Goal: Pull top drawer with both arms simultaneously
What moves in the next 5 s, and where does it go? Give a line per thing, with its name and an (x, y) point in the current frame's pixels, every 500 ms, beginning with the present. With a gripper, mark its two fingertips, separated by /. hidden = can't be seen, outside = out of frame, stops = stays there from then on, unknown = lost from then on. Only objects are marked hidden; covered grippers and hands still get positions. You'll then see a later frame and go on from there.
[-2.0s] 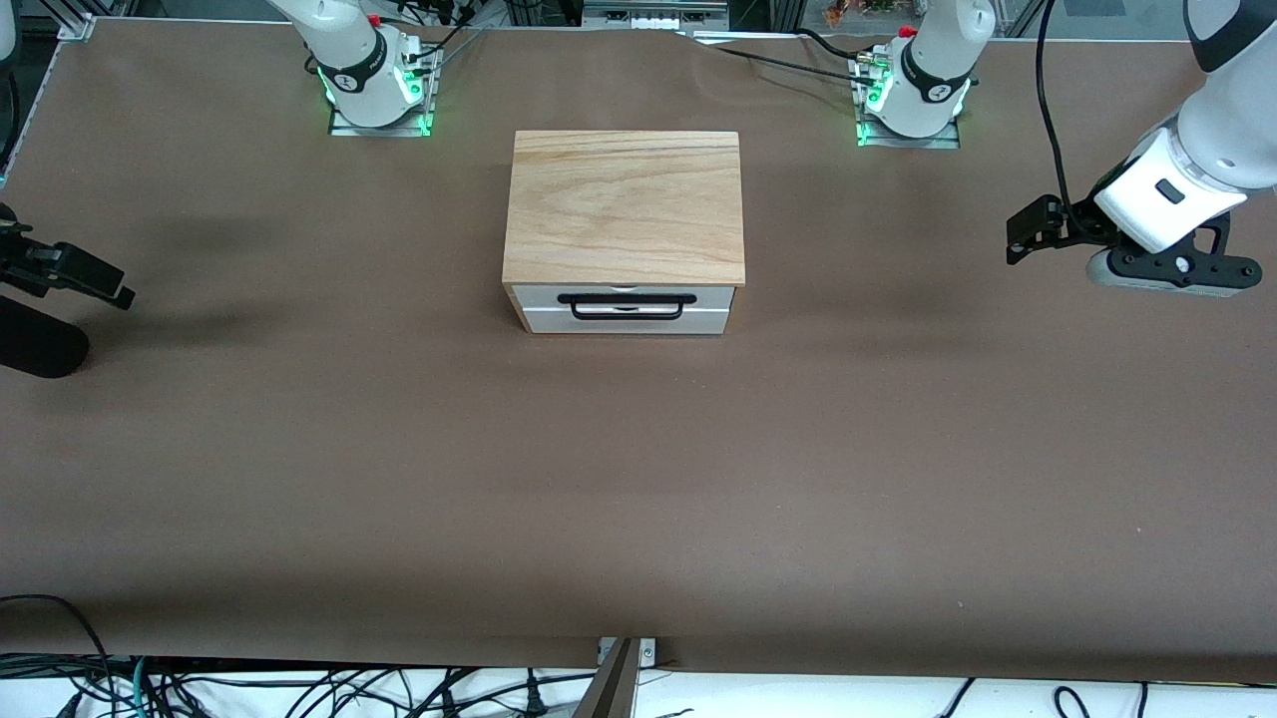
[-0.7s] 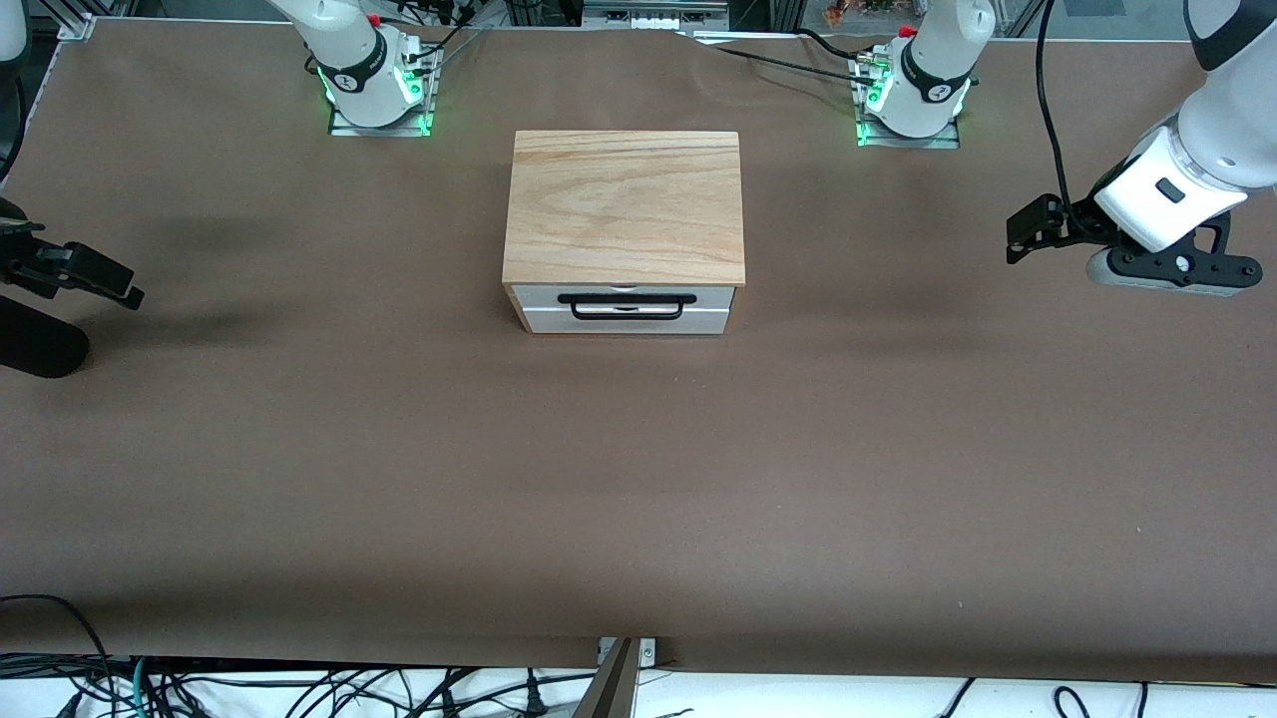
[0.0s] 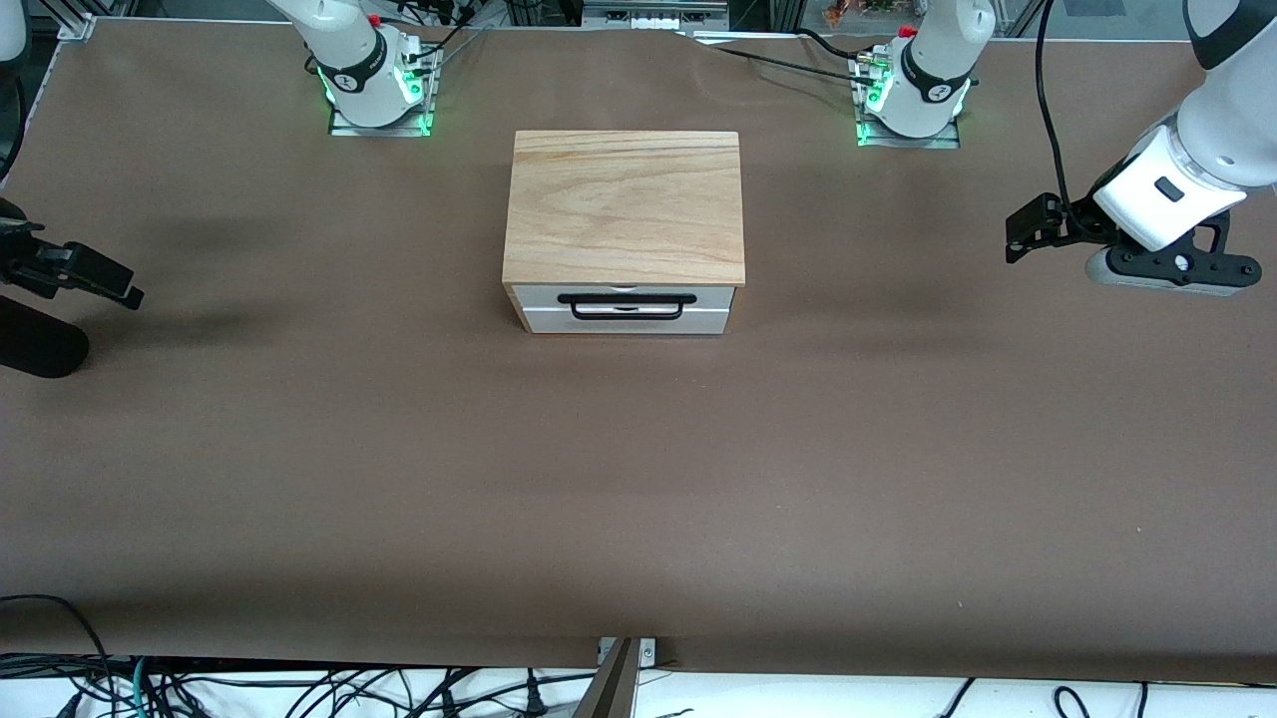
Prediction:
robot's left gripper: (1010, 255)/(1088, 264) (1010, 255)/(1088, 264) (990, 243)/(1064, 253) (893, 258)/(951, 273) (782, 304)/(806, 325) (737, 321)/(741, 349) (680, 325)/(679, 350) (676, 317)/(675, 330) stops
robot's right gripper: (58, 292)/(135, 302) (60, 292)/(136, 303) (157, 325)/(227, 330) (317, 350)/(358, 355) (405, 372)/(419, 366) (495, 367)/(494, 349) (551, 341)/(551, 319) (577, 321)/(576, 298) (586, 315)/(584, 298) (587, 312)/(586, 305) (586, 320)/(586, 315)

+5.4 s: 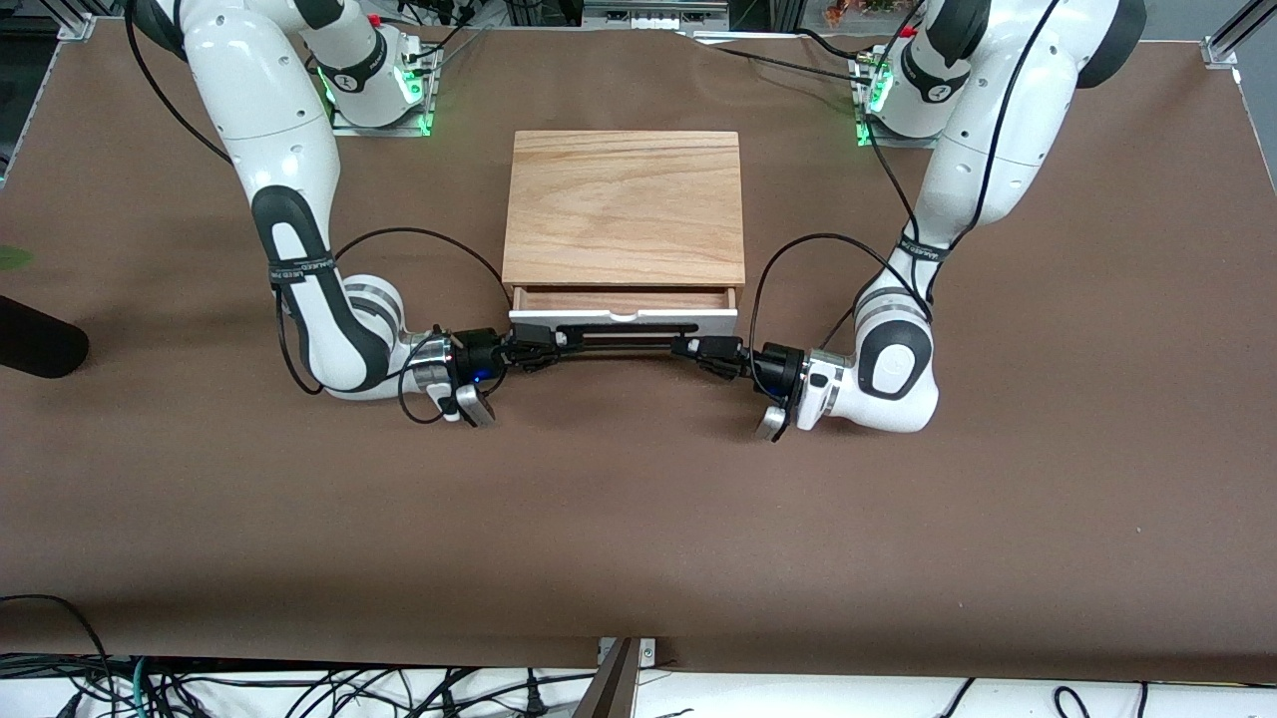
white-fronted wooden drawer with black handle: (623, 263) (622, 285) (621, 307) (622, 323) stops
robot's left gripper: (672, 342)/(672, 346) (669, 379)/(669, 382) (668, 396)/(669, 399) (668, 394)/(670, 402) (694, 391)/(702, 405) (746, 401)/(771, 428) (845, 383)/(898, 417) (949, 328)/(1023, 358) (1073, 285)/(1152, 299) (1074, 261)/(1154, 276) (1062, 264)/(1141, 279)
robot's right gripper: (587, 341)/(586, 336) (582, 376)/(581, 372) (580, 393)/(579, 389) (518, 462)/(515, 452) (491, 472)/(488, 456) (425, 473)/(438, 460) (381, 450)/(405, 448) (351, 425)/(389, 436) (210, 399)/(277, 402) (57, 323)/(138, 330) (38, 262)/(118, 268)

